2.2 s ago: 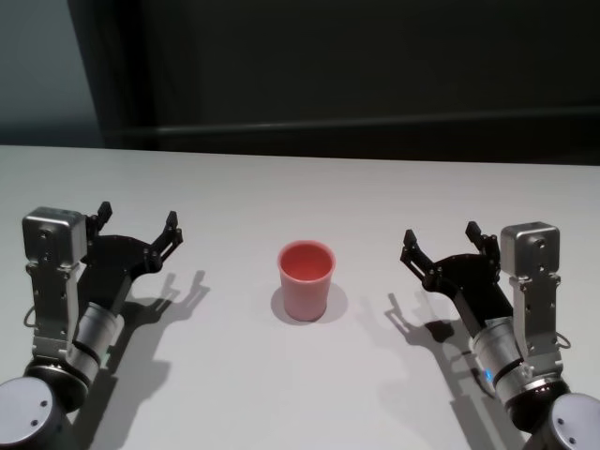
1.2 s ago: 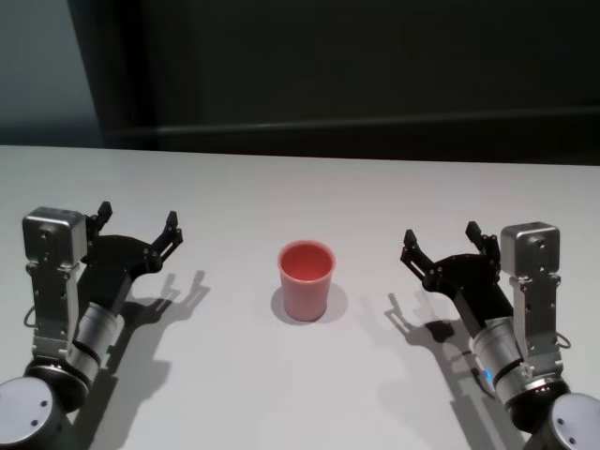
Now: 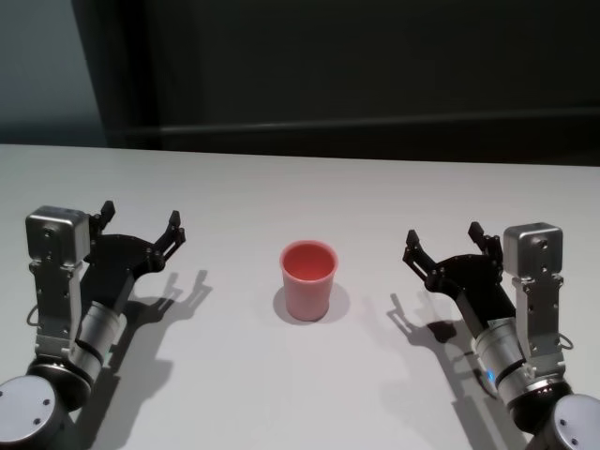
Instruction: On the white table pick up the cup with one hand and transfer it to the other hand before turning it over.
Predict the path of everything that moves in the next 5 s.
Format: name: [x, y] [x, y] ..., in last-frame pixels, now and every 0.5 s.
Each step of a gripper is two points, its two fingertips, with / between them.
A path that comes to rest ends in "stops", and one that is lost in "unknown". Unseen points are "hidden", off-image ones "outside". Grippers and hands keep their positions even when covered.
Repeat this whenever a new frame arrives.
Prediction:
robot's left gripper: [110, 206]/[171, 215] [110, 206]/[171, 215] [110, 206]/[171, 215] [110, 206]/[171, 215] [110, 206]/[171, 215] [110, 206]/[171, 215] [112, 208]/[173, 218] [121, 201]/[182, 218] [146, 170]/[202, 204] [184, 148]/[225, 202] [222, 154]/[237, 219]

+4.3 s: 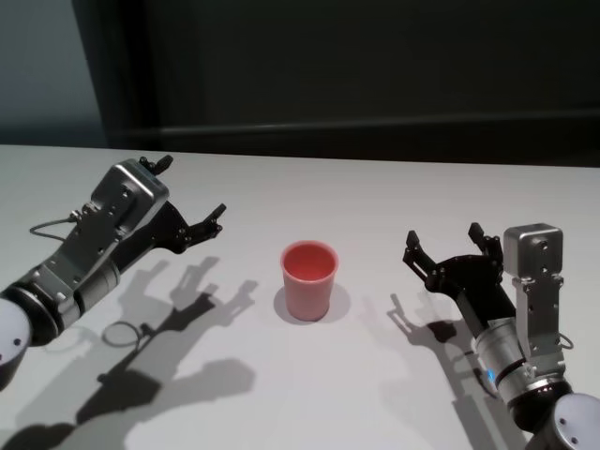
robot's left gripper: [169, 155]/[217, 201] [208, 147]/[234, 210] [238, 166]/[237, 232] [262, 183]/[242, 244] [286, 201]/[253, 256] [297, 215]/[254, 264] [304, 228]/[255, 271] [309, 242]/[257, 280] [312, 247]/[258, 283] [313, 253]/[261, 289] [315, 261]/[263, 296]

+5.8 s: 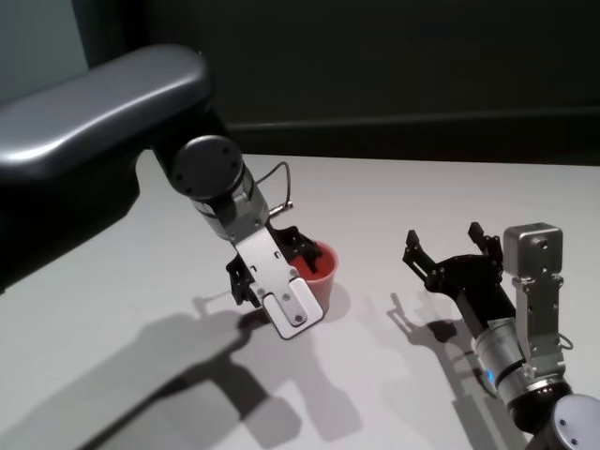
pink plastic cup: [307, 279] [307, 279] [307, 279] [309, 278] [311, 277] [316, 263] [316, 237] [319, 197] [322, 181] [341, 158] [371, 142]
robot's left gripper: [314, 268]/[263, 300] [310, 272]/[268, 298] [300, 279]/[278, 292] [294, 282]/[287, 286] [297, 282]/[293, 285] [301, 273]/[298, 276] [301, 253]/[299, 257] [309, 222]/[307, 226] [315, 203]/[315, 208] [337, 181]/[338, 187] [366, 163]/[368, 168]

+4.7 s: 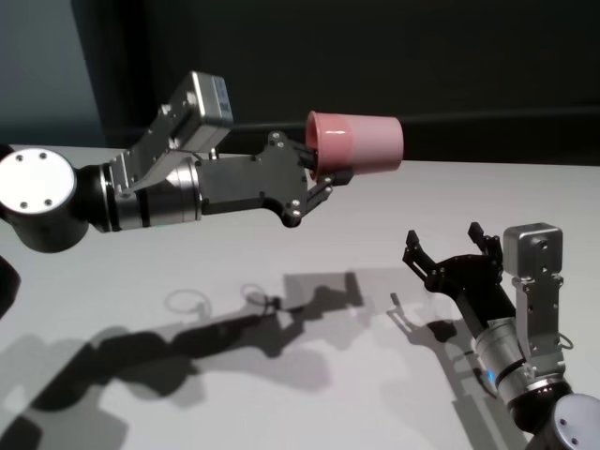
pink plastic cup: [353, 145] [382, 141] [383, 150] [383, 153] [382, 151] stops
robot's left gripper: [349, 171]/[350, 176] [375, 164]/[376, 169] [381, 173]/[382, 178] [380, 173]/[381, 177] stops
robot's right gripper: [412, 231]/[471, 225] [412, 231]/[471, 225] [412, 231]/[471, 225] [412, 231]/[471, 225] [412, 231]/[471, 225] [412, 231]/[471, 225] [412, 231]/[471, 225] [412, 231]/[471, 225] [413, 231]/[472, 225] [436, 224]/[493, 225] [482, 209]/[535, 221]

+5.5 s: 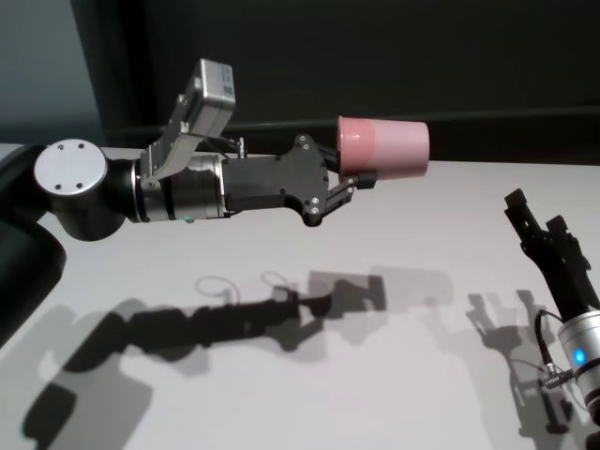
robot's right gripper: [513, 193]/[549, 219] [524, 178]/[534, 215] [527, 167]/[517, 210] [522, 166]/[500, 211] [511, 163]/[486, 208] [492, 152]/[467, 199] [472, 137]/[447, 184] [454, 123]/[430, 171] [433, 116]/[411, 165] [416, 115]/[394, 164] [409, 117]/[388, 166]

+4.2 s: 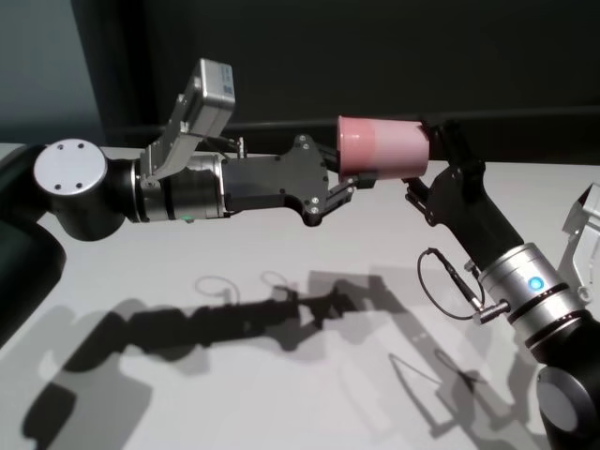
robot's left gripper: [376, 172]/[377, 177] [376, 172]/[377, 177] [376, 172]/[377, 177] [376, 172]/[377, 177] [376, 172]/[377, 177] [376, 172]/[377, 177] [377, 168]/[380, 181] [378, 157]/[385, 192] [375, 147]/[387, 203] [374, 144]/[387, 206] [370, 148]/[384, 210]
robot's right gripper: [426, 115]/[403, 164] [412, 115]/[391, 164] [408, 118]/[388, 167] [408, 119]/[389, 166] [406, 122]/[390, 162] stops

